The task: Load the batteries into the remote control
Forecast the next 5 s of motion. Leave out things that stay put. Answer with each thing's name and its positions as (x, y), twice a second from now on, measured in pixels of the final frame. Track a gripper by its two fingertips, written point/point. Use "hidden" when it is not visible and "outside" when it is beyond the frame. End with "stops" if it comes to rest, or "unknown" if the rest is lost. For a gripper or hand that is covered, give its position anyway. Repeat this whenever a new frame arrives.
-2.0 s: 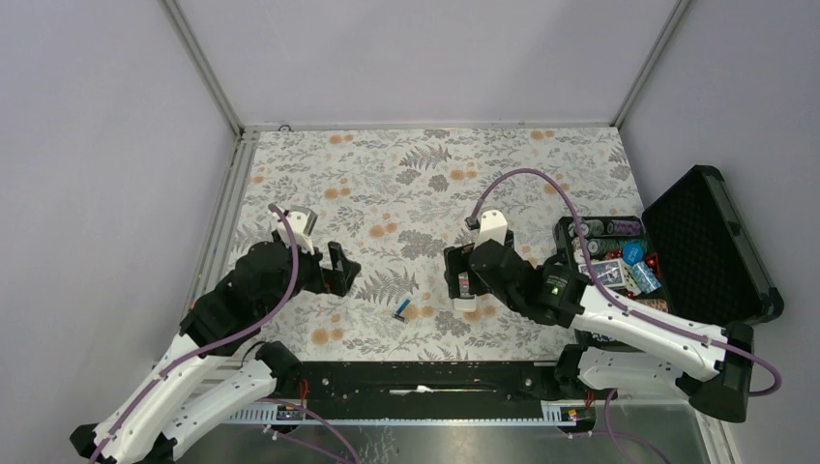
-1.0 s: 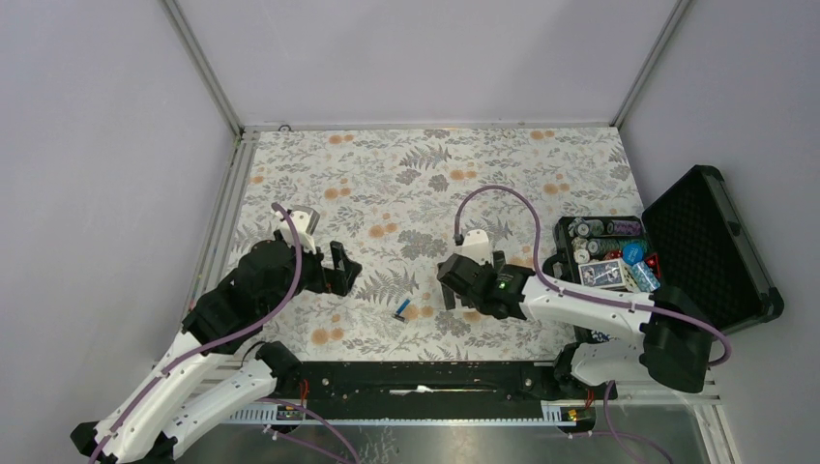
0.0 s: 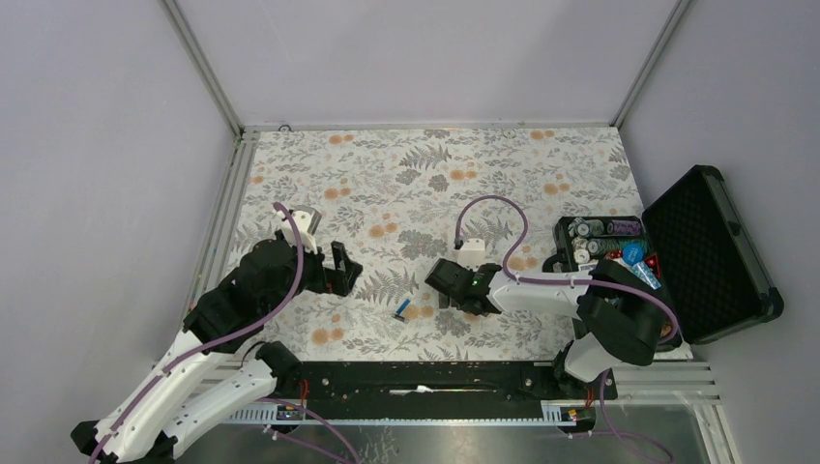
white remote control: hidden hidden hidden hidden (443, 288) (427, 290) (413, 294) (407, 297) (403, 299) stops
robot's left gripper: (325, 256)/(362, 266) (325, 256)/(362, 266) (332, 265)/(367, 272) (360, 276)/(388, 282) (379, 273)/(400, 281) (385, 268)/(397, 276) (392, 273)/(395, 282) stops
robot's right gripper: (451, 296)/(481, 295) (454, 295)/(477, 296) (459, 300)/(480, 300) (454, 299)/(474, 297) (443, 306)/(462, 302) (426, 311)/(441, 305) (417, 309)/(426, 302) (411, 314)/(414, 306) (406, 315)/(410, 307) stops

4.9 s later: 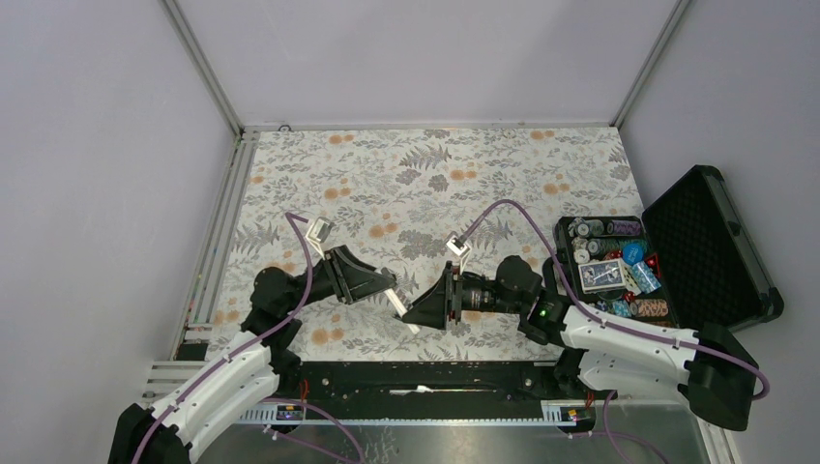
white remote control: (400, 301) (401, 301) (399, 298) (397, 296) (397, 295) (397, 294) (397, 294) (402, 299) (417, 305) (423, 324) (410, 336)
robot's left gripper: (396, 277)/(395, 280) (396, 276)/(394, 279) (391, 276)/(394, 275) (387, 279)/(394, 274) (384, 281)/(392, 276) (382, 280)/(391, 275) (384, 282)/(395, 276) (394, 275)/(405, 276) (396, 274)/(402, 283) (386, 287)/(388, 307) (385, 298)/(382, 322)
robot's right gripper: (403, 316)/(407, 307) (404, 316)/(409, 307) (407, 316)/(418, 301) (400, 315)/(419, 296) (396, 319)/(413, 301) (401, 311)/(404, 308) (401, 312)/(406, 308) (409, 313)/(414, 309) (426, 328)/(430, 324) (441, 345)/(444, 339) (426, 354)/(427, 348)

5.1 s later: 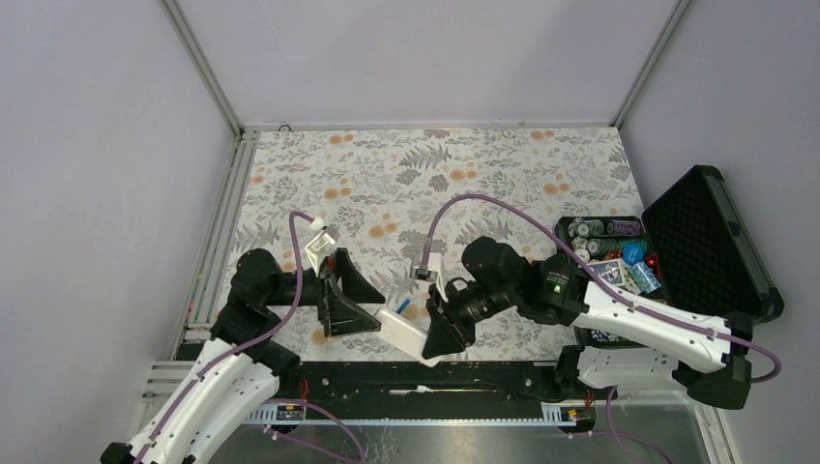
white remote control: (409, 337) (395, 322) (395, 316) (397, 305) (397, 295) (399, 290) (400, 291) (401, 290) (401, 284) (389, 277) (386, 283)
white battery cover: (430, 353) (418, 339) (419, 331) (423, 314) (424, 301) (426, 295) (428, 296) (441, 297) (448, 290) (452, 279) hidden
robot's left gripper: (386, 299)/(381, 323) (385, 307)/(382, 320) (385, 311)/(384, 314) (386, 298)/(386, 300) (386, 290)/(386, 291) (387, 285)/(387, 286) (388, 285)/(388, 286) (389, 283)/(389, 284) (389, 280)/(389, 280) (377, 274)/(378, 274) (377, 280)/(379, 280)
robot's right gripper: (423, 353)/(423, 348) (411, 339)/(412, 335) (410, 338)/(411, 333) (422, 329)/(434, 310) (424, 306)/(437, 297) (419, 295)/(428, 291) (423, 294)/(427, 292) (436, 296)/(438, 294) (445, 293)/(445, 293) (445, 280)/(445, 280) (442, 273)/(442, 273)

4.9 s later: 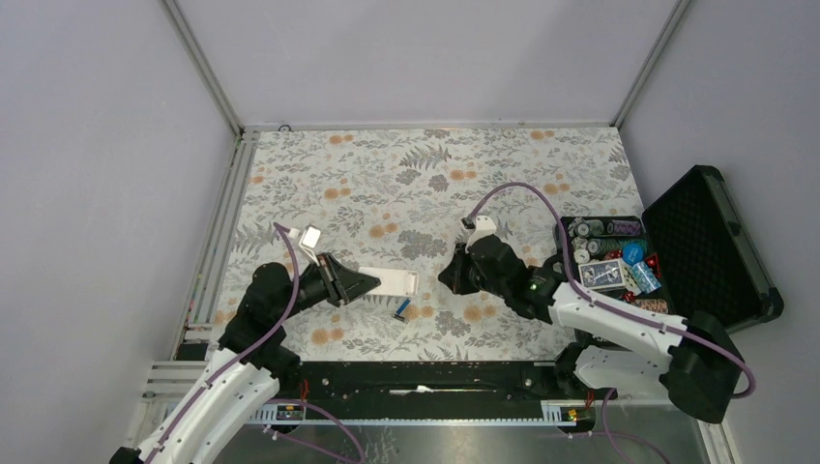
white remote control: (386, 282) (389, 285) (393, 287) (395, 288) (397, 291) (398, 295) (413, 304) (432, 309) (437, 311) (439, 317) (440, 320)
robot's left gripper: (377, 279)/(379, 279) (379, 284)/(382, 284) (383, 285)/(385, 285) (386, 285)/(388, 285) (386, 288)/(388, 287) (388, 291)/(390, 290) (403, 303)/(405, 302) (426, 300)/(429, 299) (435, 303)/(438, 302) (432, 310)/(440, 307) (420, 319)/(436, 313)
robot's right gripper: (441, 276)/(441, 276) (439, 259)/(439, 259) (445, 257)/(445, 257) (448, 258)/(449, 258) (445, 255)/(455, 261) (461, 254)/(477, 261) (448, 276)/(466, 273) (445, 302)/(461, 293) (451, 307)/(468, 299) stops

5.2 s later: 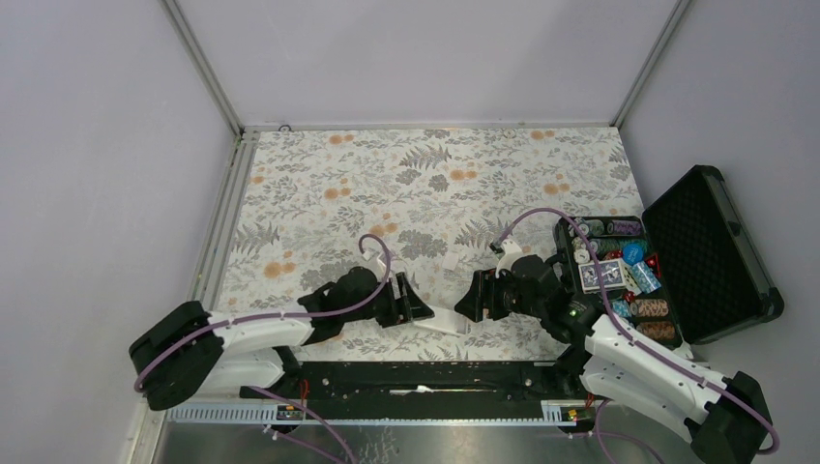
robot's left gripper: (417, 318)/(433, 312) (406, 327)/(424, 325) (415, 308)/(431, 310) (435, 298)/(435, 298) (437, 302)/(437, 302) (429, 305)/(430, 305) (428, 311)/(429, 311) (421, 318)/(422, 318) (412, 315)/(414, 316) (384, 301)/(399, 303) (363, 296)/(384, 299)
robot's right gripper: (455, 307)/(474, 302) (455, 306)/(474, 302) (459, 314)/(471, 312) (460, 333)/(460, 333) (465, 344)/(465, 344) (457, 334)/(457, 334) (454, 322)/(454, 322) (452, 319)/(452, 319) (455, 311)/(459, 310) (428, 311)/(439, 306) (410, 320)/(419, 313)

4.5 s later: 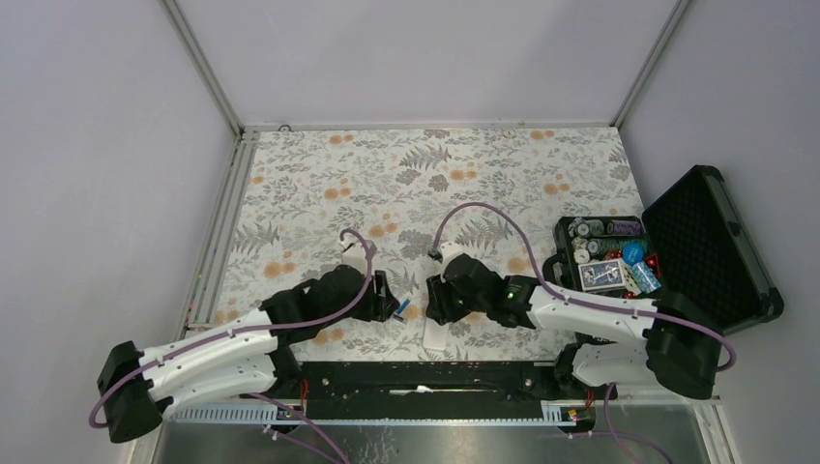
robot's left gripper: (382, 300)/(398, 303) (362, 296)/(383, 299) (355, 297)/(376, 301) (355, 297)/(376, 300) (355, 297)/(376, 301) (355, 297)/(376, 301) (354, 296)/(375, 299) (360, 298)/(381, 301) (371, 301)/(391, 305) stops
robot's right gripper: (427, 313)/(437, 307) (409, 320)/(418, 313) (395, 321)/(405, 312) (393, 323)/(403, 313) (397, 322)/(405, 314) (401, 321)/(401, 321) (409, 325)/(409, 325) (428, 314)/(428, 314) (449, 302)/(449, 302) (450, 294)/(450, 294) (450, 301)/(450, 301)

